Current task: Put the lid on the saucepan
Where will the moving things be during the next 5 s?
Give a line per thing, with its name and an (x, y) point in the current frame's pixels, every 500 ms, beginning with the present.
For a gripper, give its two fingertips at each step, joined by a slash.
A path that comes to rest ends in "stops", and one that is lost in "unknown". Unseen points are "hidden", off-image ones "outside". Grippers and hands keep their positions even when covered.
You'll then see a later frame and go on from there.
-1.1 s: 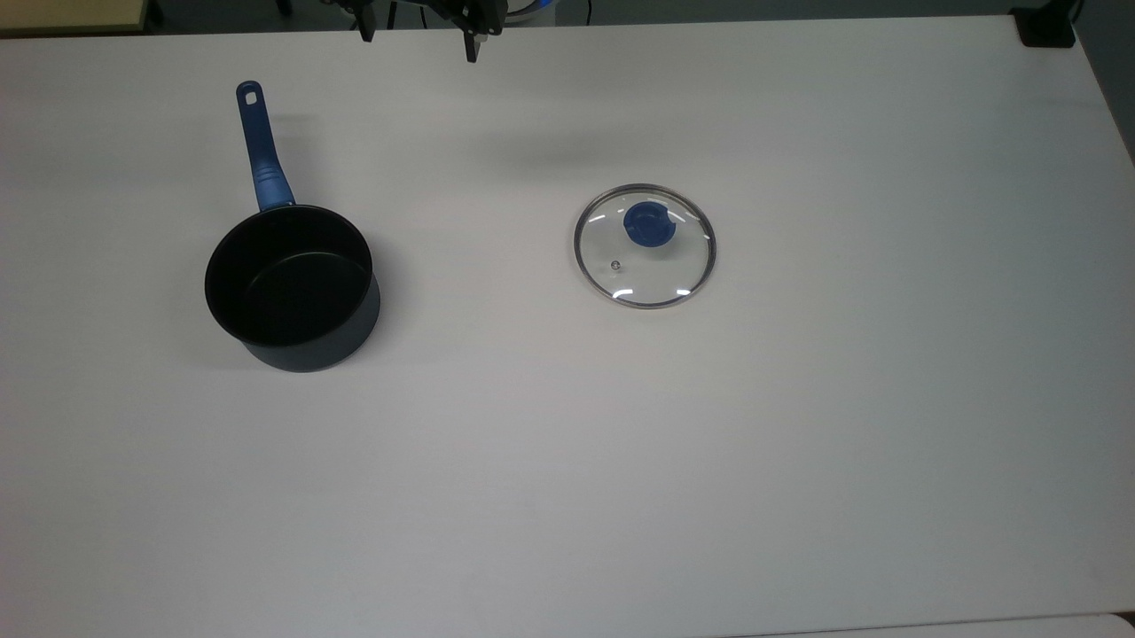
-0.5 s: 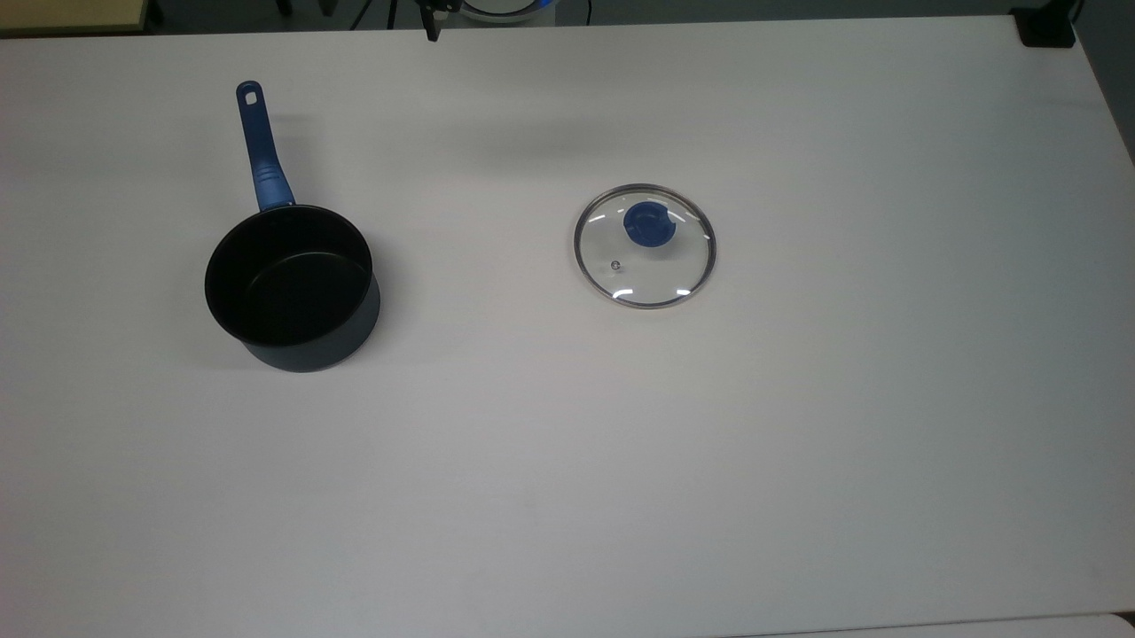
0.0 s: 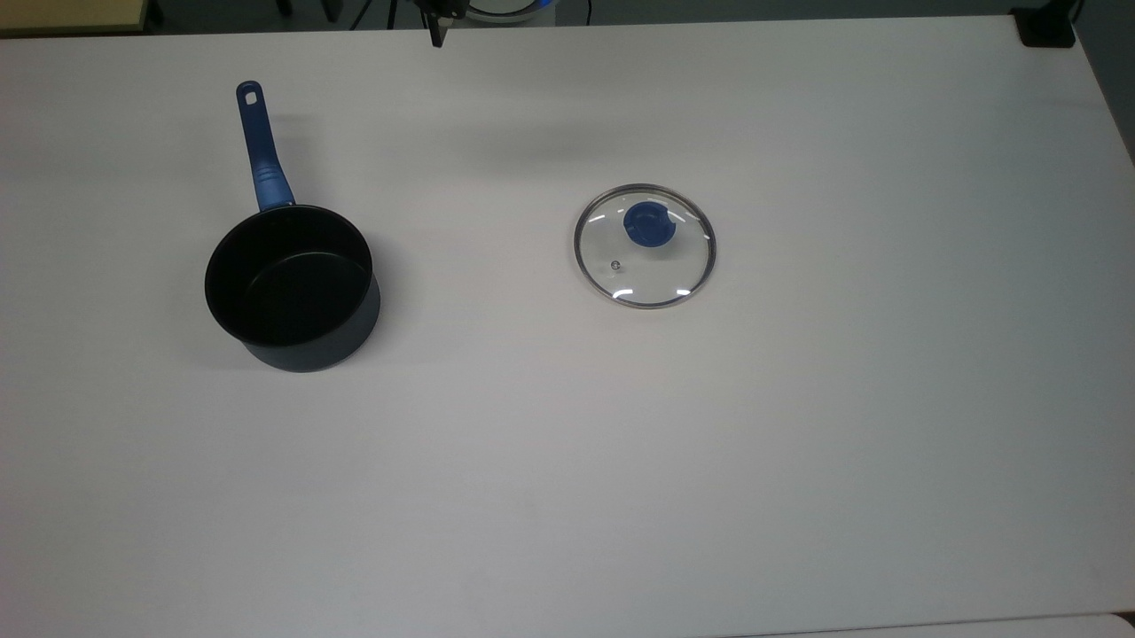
glass lid with blue knob: (645, 245) (645, 245) (645, 245) (645, 245) (645, 245) (645, 245) (646, 244) (648, 243) (651, 245) (610, 228) (481, 225)
gripper: (340, 15)/(434, 38) (347, 27)/(441, 48) (403, 72)/(497, 84) (499, 134)/(587, 131) (568, 184)/(649, 171) (607, 207)/(679, 190) (622, 227)/(686, 210) (630, 228)/(675, 216) (631, 229)/(675, 217) (598, 209)/(647, 200) (451, 196)/(506, 196)

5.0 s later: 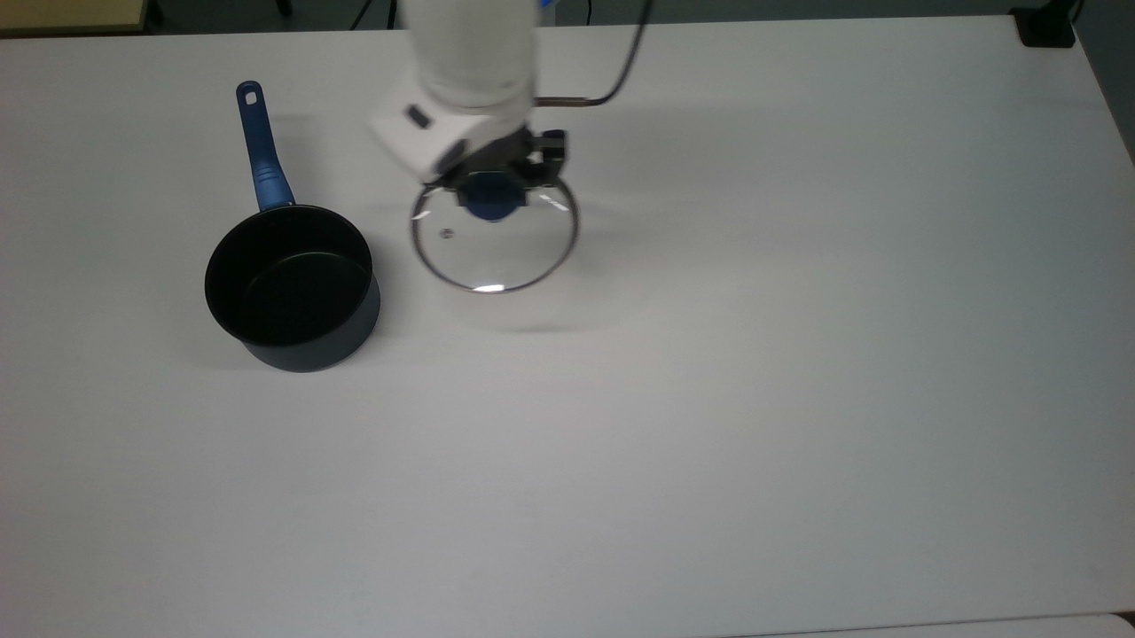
glass lid with blue knob: (495, 225) (363, 223) (292, 250) (282, 261) (284, 273) (286, 274) (294, 260) stops
gripper: (466, 196)/(522, 195) (323, 190)/(378, 196) (254, 218)/(306, 229) (253, 226)/(305, 238) (253, 239)/(305, 251) (254, 241)/(306, 252) (264, 228)/(314, 240) (260, 218)/(315, 232) (247, 211)/(324, 232) (346, 103)/(438, 109) (377, 44)/(471, 47)

